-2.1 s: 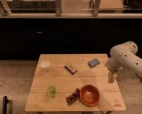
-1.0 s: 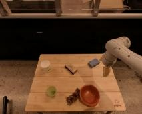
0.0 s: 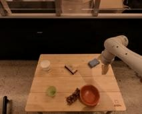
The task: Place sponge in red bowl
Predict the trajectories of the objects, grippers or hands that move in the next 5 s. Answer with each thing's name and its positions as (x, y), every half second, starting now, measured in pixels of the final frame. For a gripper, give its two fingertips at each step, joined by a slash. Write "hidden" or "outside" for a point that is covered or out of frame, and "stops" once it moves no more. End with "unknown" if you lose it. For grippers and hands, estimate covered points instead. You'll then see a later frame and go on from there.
robot's right gripper: (103, 73)/(98, 59) (101, 71)/(96, 57) (101, 71)/(96, 57) (101, 70)/(96, 56) (100, 69)/(96, 55) (100, 68)/(96, 55) (99, 67)/(95, 54) (99, 67)/(94, 54) (99, 67)/(94, 54) (98, 68)/(94, 55) (97, 68)/(92, 56)

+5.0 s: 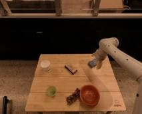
robot's right gripper: (97, 68)/(92, 56) (97, 68)/(92, 56) (97, 68)/(91, 56) (96, 68)/(91, 56) (95, 67)/(90, 56) (95, 67)/(90, 57) (95, 67)/(90, 56) (94, 66)/(90, 58) (93, 64)/(91, 60) (96, 66)/(92, 58) (98, 68)/(92, 57)

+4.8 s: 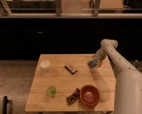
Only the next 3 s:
blue sponge: (94, 63) (94, 63) (94, 63) (94, 63) (94, 64) (95, 65) (96, 65)
robot's right gripper: (98, 67)/(92, 57) (99, 68)/(92, 57) (99, 68)/(91, 58) (99, 68)/(91, 59) (98, 68)/(92, 61) (96, 66)/(94, 64) (96, 65)/(95, 64)

